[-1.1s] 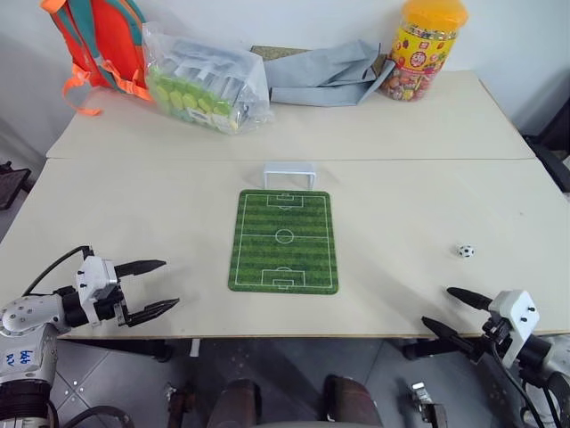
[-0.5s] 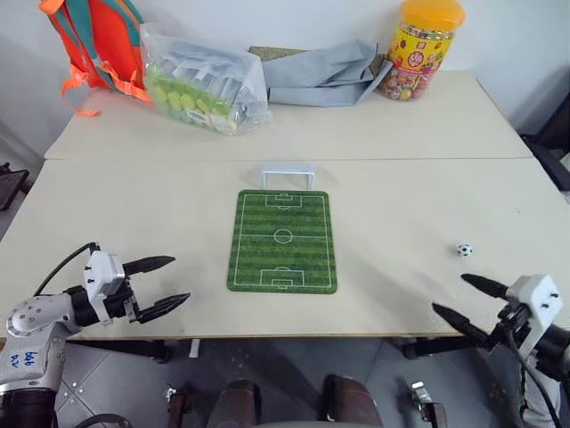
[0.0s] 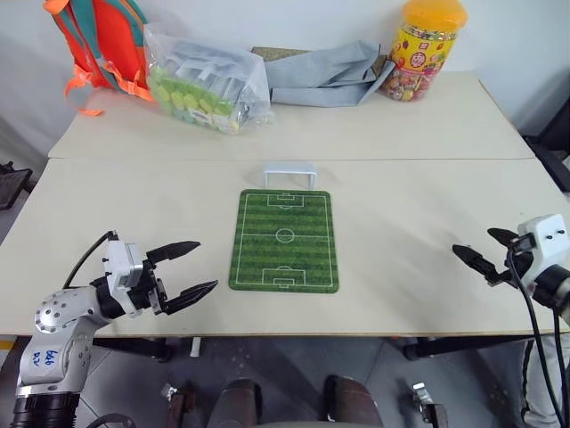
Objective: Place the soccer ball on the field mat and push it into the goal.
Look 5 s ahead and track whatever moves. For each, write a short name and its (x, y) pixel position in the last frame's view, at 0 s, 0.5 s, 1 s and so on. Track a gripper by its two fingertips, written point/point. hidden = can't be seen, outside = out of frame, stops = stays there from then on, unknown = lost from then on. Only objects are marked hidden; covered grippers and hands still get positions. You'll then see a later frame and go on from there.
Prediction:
small black-and-white soccer ball: hidden (461, 248) (438, 226) (285, 255) (265, 277) (261, 276) (261, 276) (261, 276) (261, 229) (268, 177) (272, 177)
left gripper: (200, 243)/(218, 281) (190, 234)/(207, 273) (191, 239)/(204, 278) (191, 251)/(199, 290) (196, 262)/(206, 302) (196, 258)/(207, 297) (196, 248)/(208, 287) (195, 254)/(205, 294) (190, 239)/(202, 277) (169, 206)/(189, 237) (143, 193)/(168, 218)
right gripper: (487, 230)/(452, 247) (464, 242)/(442, 253) (436, 219)/(425, 230) (280, 247)/(277, 264) (259, 269)/(258, 286) (254, 261)/(253, 286) (249, 247)/(248, 272) (250, 276)/(248, 287) (266, 237)/(265, 241) (323, 200)/(321, 208) (375, 225)/(372, 240)

